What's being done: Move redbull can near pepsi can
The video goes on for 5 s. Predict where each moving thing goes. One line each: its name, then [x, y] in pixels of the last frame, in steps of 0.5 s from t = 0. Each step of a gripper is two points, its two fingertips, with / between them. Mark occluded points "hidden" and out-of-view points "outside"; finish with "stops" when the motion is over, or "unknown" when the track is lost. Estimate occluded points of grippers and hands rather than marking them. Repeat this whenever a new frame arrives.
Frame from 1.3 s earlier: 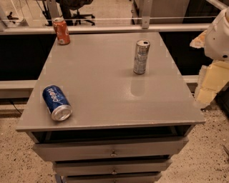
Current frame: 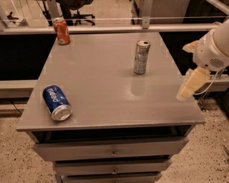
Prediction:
silver Red Bull can: [142, 57] [142, 57] [142, 57] [142, 57] [141, 58] [141, 58] [143, 56] [145, 54] [131, 56] [109, 62] [89, 68]
robot gripper: [180, 99]/[183, 49] [166, 88]/[174, 44] [153, 77]/[165, 38] [142, 69]/[156, 37] [135, 66]/[146, 41] [129, 63]/[136, 46] [128, 60]/[134, 46] [130, 56]/[135, 44] [116, 59]/[120, 48] [93, 65]/[97, 53] [73, 72]/[76, 60]

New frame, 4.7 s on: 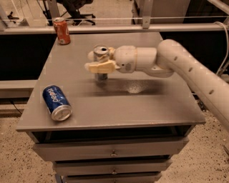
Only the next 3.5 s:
silver Red Bull can: [101, 63] [84, 71] [66, 78] [65, 80] [65, 81] stops
robot gripper: [86, 66]/[89, 55] [67, 75]/[70, 63] [48, 83]/[50, 70] [48, 88]/[51, 68] [49, 93]/[51, 66] [55, 96]/[55, 61] [70, 95]/[68, 54] [101, 79]/[110, 33]

